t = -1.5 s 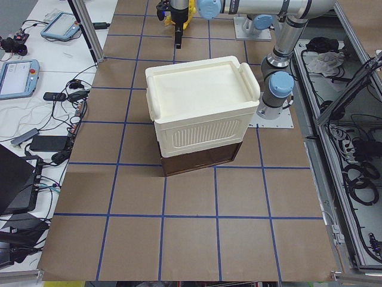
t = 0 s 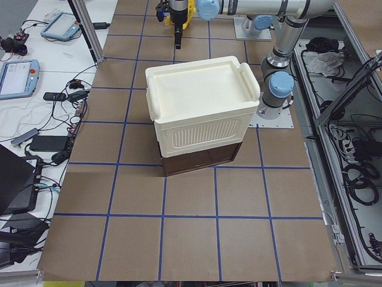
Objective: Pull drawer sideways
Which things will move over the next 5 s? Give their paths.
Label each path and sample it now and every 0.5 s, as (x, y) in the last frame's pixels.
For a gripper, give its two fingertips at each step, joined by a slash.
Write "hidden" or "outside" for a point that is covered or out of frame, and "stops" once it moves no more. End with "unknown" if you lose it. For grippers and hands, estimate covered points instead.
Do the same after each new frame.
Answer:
black two-finger gripper: (178, 49)/(178, 44) (179, 50)/(179, 44) (180, 50)/(179, 45) (181, 57)/(181, 52) (183, 67)/(182, 61) (184, 76)/(182, 71) (184, 84)/(182, 78) (184, 90)/(181, 85) (183, 96)/(180, 91) (183, 99)/(180, 94) (182, 102)/(179, 97)

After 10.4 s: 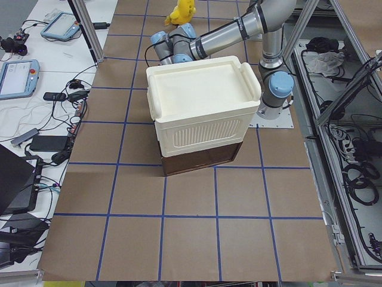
black two-finger gripper: (183, 101)/(183, 99) (183, 101)/(182, 99) (182, 101)/(182, 99) (182, 100)/(181, 98) (182, 99)/(181, 97) (182, 98)/(181, 96) (182, 97)/(181, 95) (181, 94)/(180, 93) (180, 93)/(179, 91) stops

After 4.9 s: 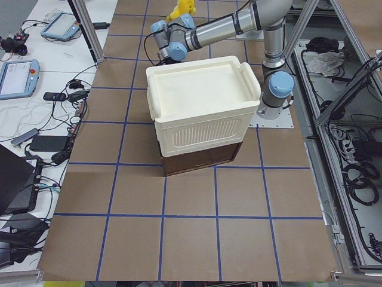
black two-finger gripper: (180, 90)/(179, 88) (179, 88)/(178, 86) (178, 87)/(178, 85) (178, 85)/(177, 83) (178, 84)/(176, 81) (177, 83)/(175, 79) (177, 81)/(175, 76) (176, 68)/(174, 63) (174, 55)/(173, 51) (175, 46)/(174, 41) (179, 45)/(179, 40)

